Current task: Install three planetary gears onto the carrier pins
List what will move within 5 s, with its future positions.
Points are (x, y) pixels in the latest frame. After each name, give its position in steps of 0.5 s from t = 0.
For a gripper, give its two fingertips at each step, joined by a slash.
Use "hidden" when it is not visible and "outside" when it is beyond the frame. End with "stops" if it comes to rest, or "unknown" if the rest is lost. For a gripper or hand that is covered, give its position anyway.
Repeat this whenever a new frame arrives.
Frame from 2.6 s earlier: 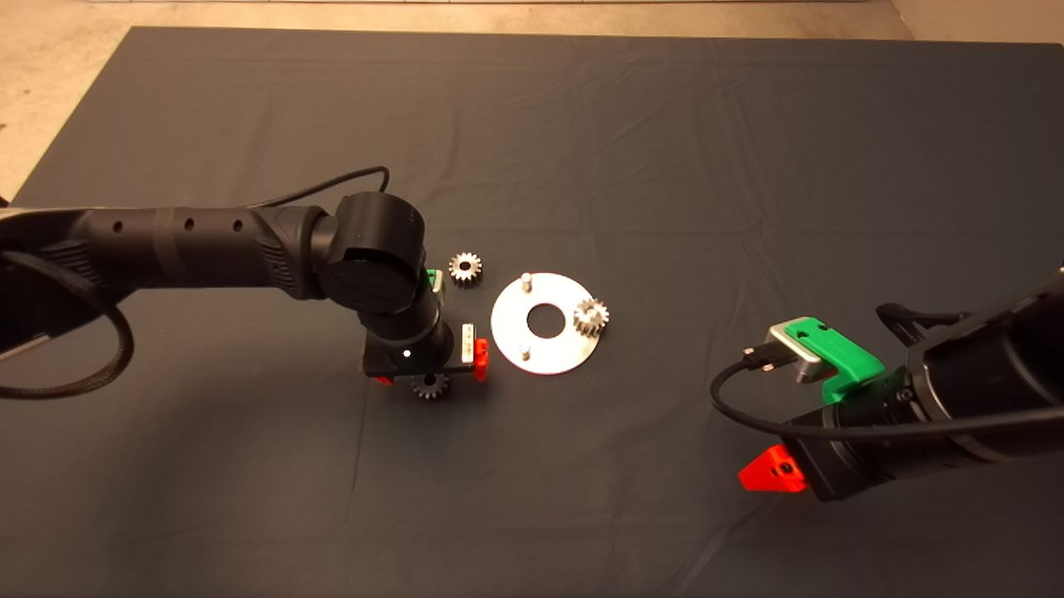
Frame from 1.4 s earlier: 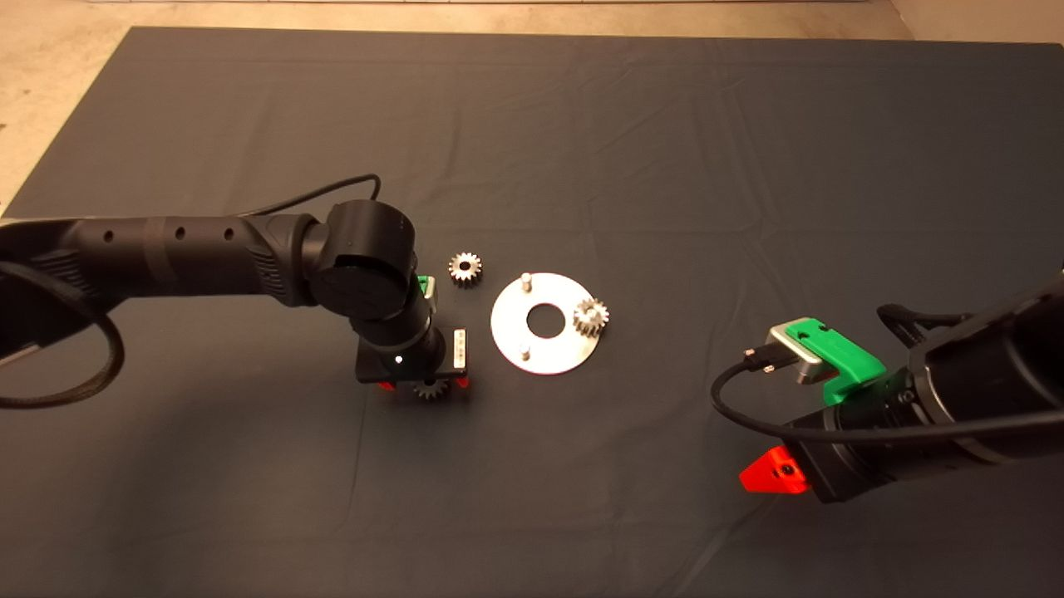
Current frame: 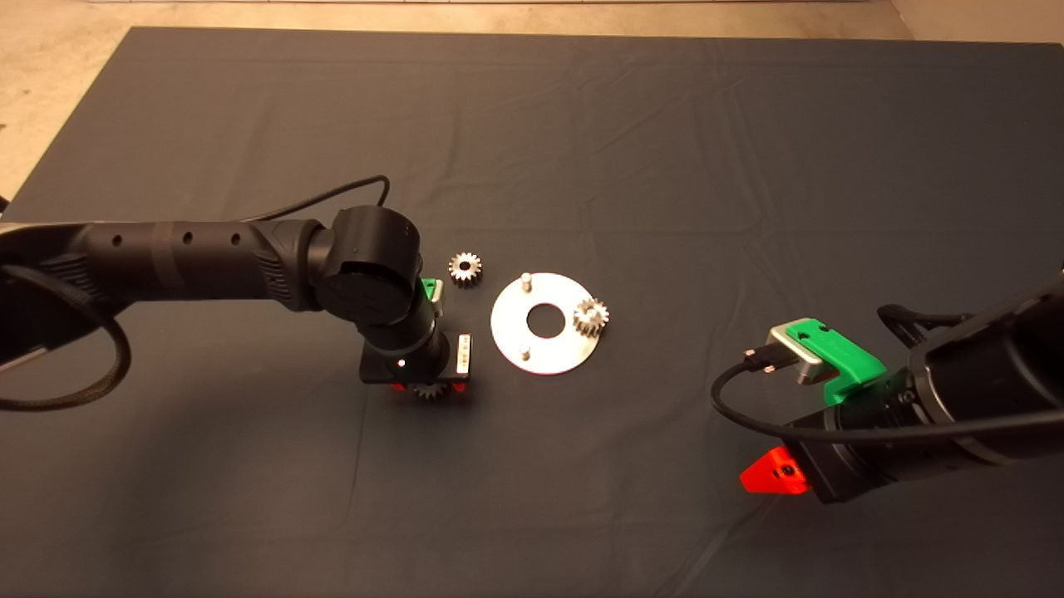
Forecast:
silver planetary gear: (431, 384) (431, 384) (430, 384) (429, 384) (429, 384) (432, 387) (451, 367) (462, 354) (488, 354) (516, 353) (532, 344)
robot's left gripper: (412, 389)/(457, 386) (416, 388)/(454, 386) (420, 388)/(450, 386) (422, 389)/(449, 389) (422, 390)/(448, 389) (426, 392)/(452, 391) (447, 367)/(474, 368) (452, 353)/(480, 355) (482, 356)/(509, 359) (515, 354)/(543, 357) (524, 343)/(551, 346)

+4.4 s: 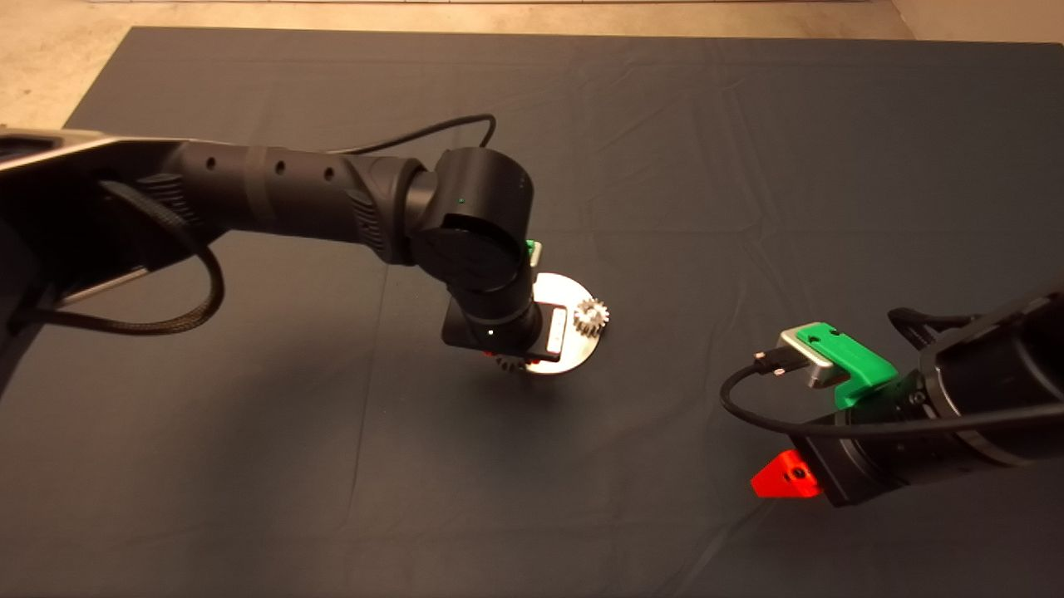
silver planetary gear: (512, 355) (532, 345) (530, 341) (524, 341) (519, 346) stops
robot's left gripper: (506, 356)/(534, 359) (524, 344)/(551, 347) (522, 340)/(549, 343) (514, 344)/(541, 347) (512, 345)/(538, 348) (511, 350)/(537, 353) (515, 346)/(541, 350) (516, 350)/(541, 353) (513, 348)/(543, 352) (508, 346)/(548, 352) (503, 343)/(553, 350)

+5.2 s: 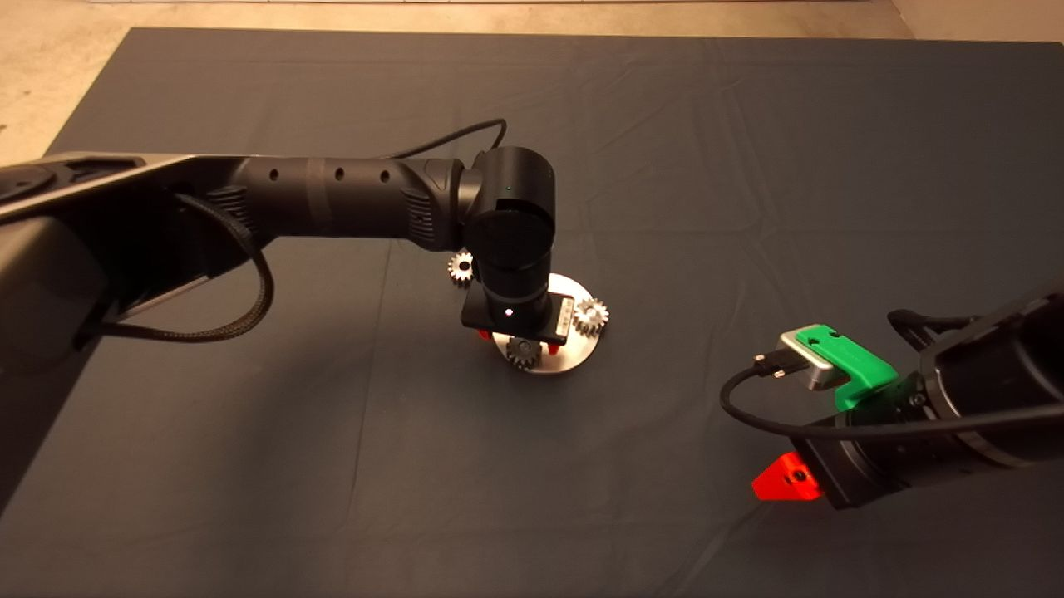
robot's left gripper: (497, 340)/(550, 348) (480, 333)/(541, 342) (466, 304)/(526, 312) (453, 286)/(512, 295) (441, 272)/(498, 283) (428, 260)/(484, 271) (416, 254)/(472, 260) (422, 255)/(475, 259) (429, 256)/(479, 258) (427, 257)/(474, 256) (424, 261)/(470, 257)

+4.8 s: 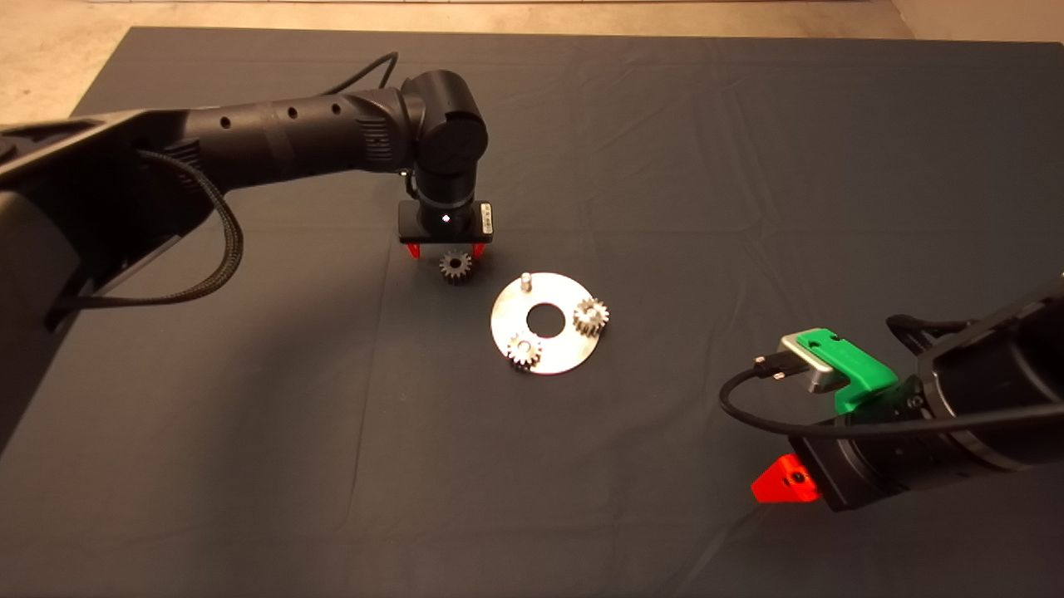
robot's left gripper: (427, 258)/(473, 255) (421, 267)/(467, 260) (431, 274)/(474, 267) (437, 275)/(473, 270) (440, 275)/(473, 270) (443, 274)/(473, 272) (443, 274)/(473, 273) (445, 273)/(471, 274) (446, 274)/(471, 274) stops

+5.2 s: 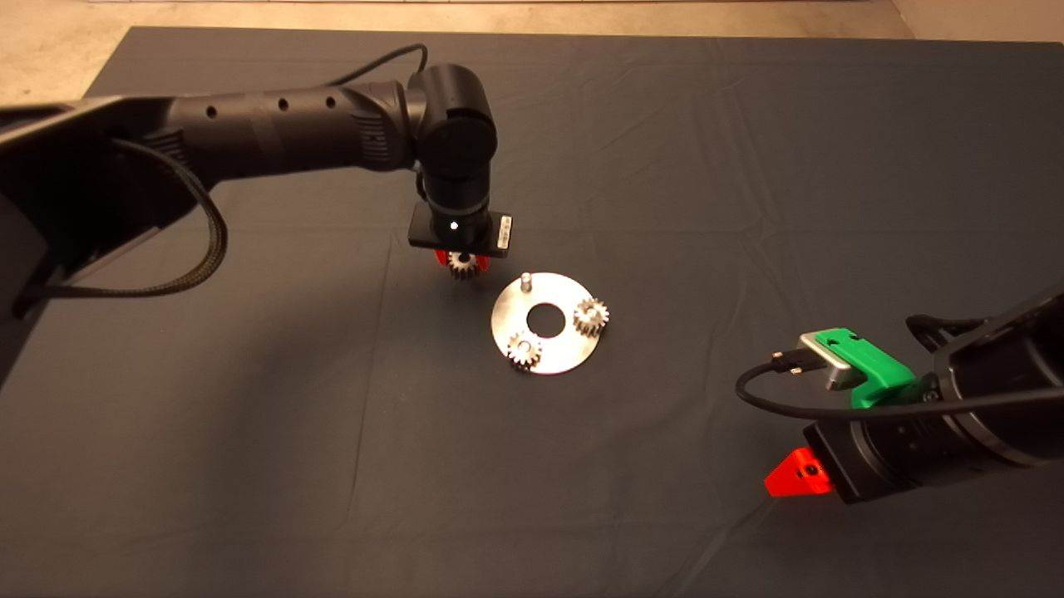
silver planetary gear: (462, 261) (489, 244) (508, 249) (526, 258) (527, 269) stops
robot's left gripper: (457, 261)/(481, 263) (482, 244)/(506, 247) (509, 254)/(534, 258) (518, 259)/(543, 264) (518, 267)/(543, 272) stops
robot's right gripper: (779, 491)/(860, 472) (782, 489)/(864, 473) (795, 487)/(878, 476) (810, 483)/(896, 477) (813, 484)/(899, 479) stops

